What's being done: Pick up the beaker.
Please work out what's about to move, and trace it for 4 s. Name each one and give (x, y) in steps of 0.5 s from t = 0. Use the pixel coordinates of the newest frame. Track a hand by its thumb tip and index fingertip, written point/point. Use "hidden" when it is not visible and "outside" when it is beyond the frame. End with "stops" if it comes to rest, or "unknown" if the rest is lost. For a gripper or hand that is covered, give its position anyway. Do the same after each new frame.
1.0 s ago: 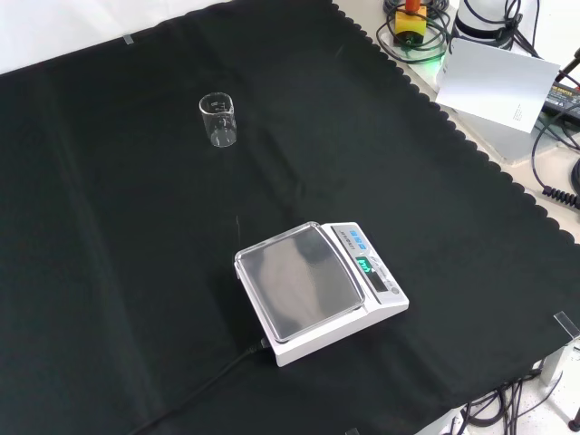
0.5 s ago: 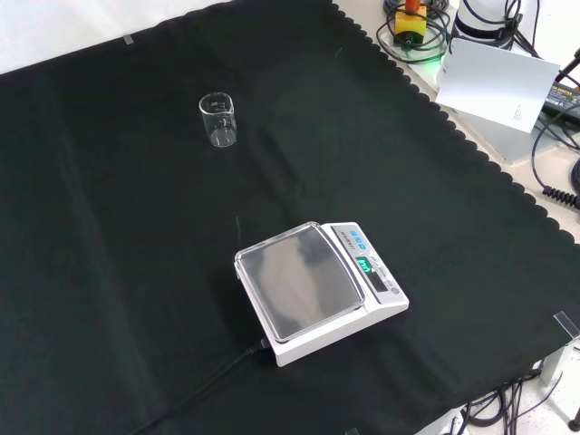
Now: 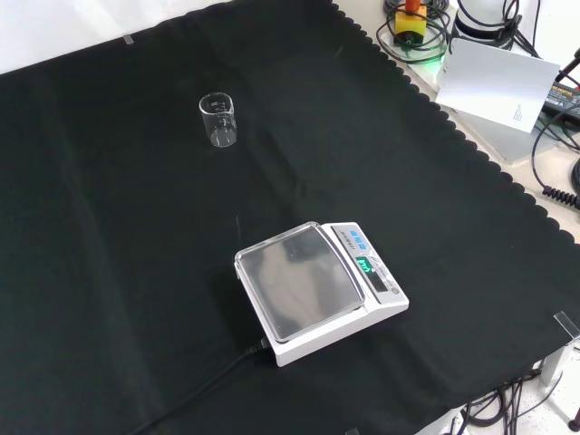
white robot hand: outside (295, 17)/(208, 0) (280, 60)/(195, 31) (270, 91)/(189, 66) (249, 108)/(174, 83) (239, 119)/(170, 95) (239, 127)/(172, 105) (238, 133)/(180, 112) (235, 136)/(191, 115)

